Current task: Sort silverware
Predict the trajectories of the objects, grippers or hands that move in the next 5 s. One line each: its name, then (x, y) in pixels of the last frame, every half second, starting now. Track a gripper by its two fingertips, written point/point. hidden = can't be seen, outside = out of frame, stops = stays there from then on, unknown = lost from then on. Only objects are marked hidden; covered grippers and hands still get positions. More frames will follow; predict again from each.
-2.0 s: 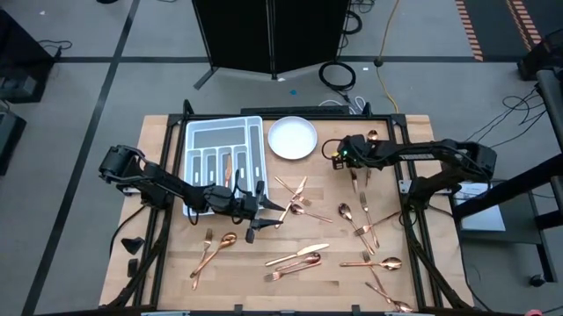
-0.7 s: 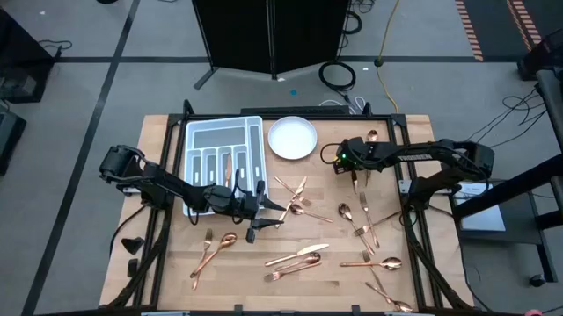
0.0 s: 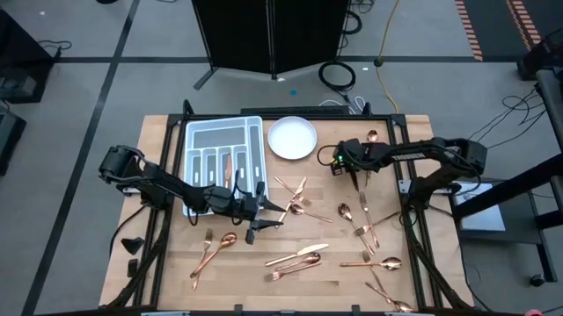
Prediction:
copper knife: (351, 165) (351, 168) (351, 168) (349, 168) (349, 168) (348, 169) (347, 170) (347, 172) (339, 178) (326, 187) (324, 188)
robot's left gripper: (286, 212)/(284, 223) (286, 212)/(284, 223) (286, 212)/(284, 223) (286, 212)/(284, 223) (286, 212)/(284, 223) (286, 212)/(284, 223) (286, 211)/(284, 223) (286, 211)/(284, 223) (285, 213)/(283, 224) (277, 191)/(278, 201) (277, 190)/(278, 200)
robot's right gripper: (349, 165)/(349, 165) (348, 162)/(348, 162) (344, 161)/(349, 159) (346, 166)/(347, 166) (346, 163)/(346, 163) (340, 158)/(341, 158) (335, 150)/(344, 148) (336, 161)/(338, 161) (318, 174)/(319, 174) (308, 176)/(308, 175) (311, 175)/(313, 172)

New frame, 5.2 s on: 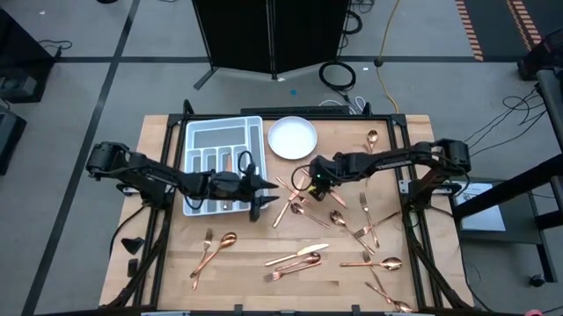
robot's left gripper: (279, 187)/(280, 196) (278, 185)/(279, 195) (278, 186)/(279, 196) (278, 180)/(280, 190) (292, 155)/(292, 158) (293, 161)/(293, 163) (293, 165)/(293, 165) (297, 166)/(297, 166) (296, 169)/(296, 169) stops
robot's right gripper: (317, 182)/(321, 177) (315, 186)/(318, 181) (312, 172)/(312, 172) (321, 181)/(322, 180) (331, 181)/(332, 180) (327, 182)/(327, 181) (321, 177)/(321, 177) (316, 176)/(317, 175) (315, 176)/(316, 176) (313, 185)/(318, 179) (319, 185)/(320, 184)

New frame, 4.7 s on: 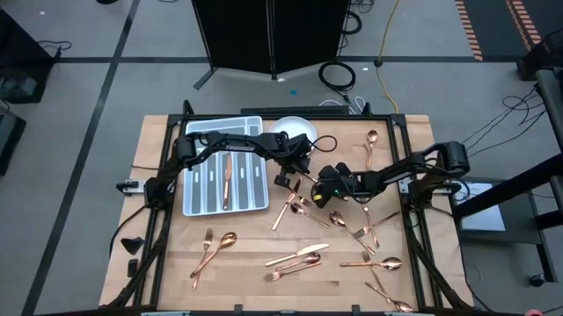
copper knife: (322, 187) (323, 188) (324, 189) (323, 188) (321, 186) (320, 183) (319, 181) (313, 172) (268, 152) (217, 141) (209, 150)
robot's left gripper: (293, 171)/(293, 171) (296, 168)/(296, 168) (304, 165)/(304, 167) (310, 168)/(305, 179) (302, 169)/(298, 180) (301, 171)/(299, 177) (299, 172)/(298, 174) (292, 163)/(292, 165) (246, 150)/(247, 152) (203, 153)/(205, 154) (210, 169)/(211, 169)
robot's right gripper: (314, 187)/(319, 181) (319, 185)/(320, 185) (317, 184)/(317, 184) (311, 180)/(311, 180) (305, 177)/(305, 177) (304, 177)/(304, 177) (302, 178)/(305, 174) (308, 174)/(313, 166) (324, 175)/(329, 167) (323, 180)/(329, 172) (322, 186)/(326, 178)

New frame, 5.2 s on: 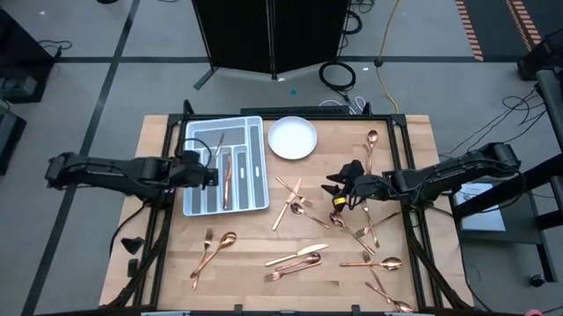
copper knife: (215, 157) (217, 161) (220, 164) (218, 168) (221, 172) (223, 176) (225, 179) stops
robot's left gripper: (214, 173)/(215, 173) (217, 177)/(219, 177) (220, 179)/(222, 179) (220, 179)/(222, 179) (221, 184)/(223, 184) (221, 185)/(224, 185) (220, 187)/(226, 187) (240, 172)/(244, 177) (254, 170)/(257, 176) (272, 196)/(271, 204) (268, 174)/(268, 182)
robot's right gripper: (321, 186)/(326, 178) (322, 185)/(327, 177) (322, 185)/(327, 177) (322, 185)/(327, 177) (322, 185)/(327, 177) (322, 185)/(327, 177) (322, 185)/(327, 177) (321, 185)/(326, 177) (318, 182)/(323, 175) (311, 198)/(314, 190) (309, 205)/(311, 197)

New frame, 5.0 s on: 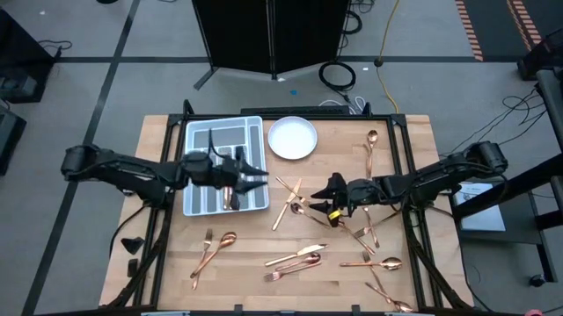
robot's left gripper: (268, 174)/(268, 182) (258, 180)/(256, 188) (253, 178)/(252, 185) (254, 179)/(253, 186) (254, 175)/(254, 183) (254, 179)/(253, 186) (255, 194)/(254, 201) stops
robot's right gripper: (309, 205)/(311, 197) (307, 203)/(309, 195) (325, 202)/(330, 195) (347, 202)/(355, 196) (301, 195)/(306, 185) (274, 219)/(272, 208) (276, 226)/(272, 216) (276, 220)/(272, 209) (280, 219)/(276, 209) stops

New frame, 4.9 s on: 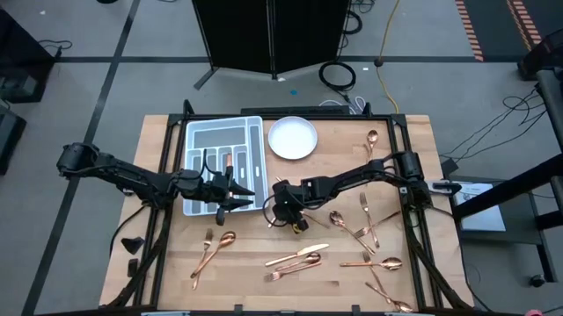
robot's left gripper: (255, 195)/(253, 202) (255, 195)/(253, 202) (251, 210)/(249, 217) (264, 222)/(264, 226) (269, 229)/(269, 230) stops
robot's right gripper: (280, 217)/(277, 210) (277, 221)/(276, 217) (265, 233)/(264, 231) (287, 219)/(287, 219) (290, 221)/(290, 220) (286, 220)/(286, 220) (286, 220)/(286, 220) (286, 220)/(286, 220) (286, 220)/(286, 220) (283, 205)/(283, 205) (284, 204)/(284, 204)

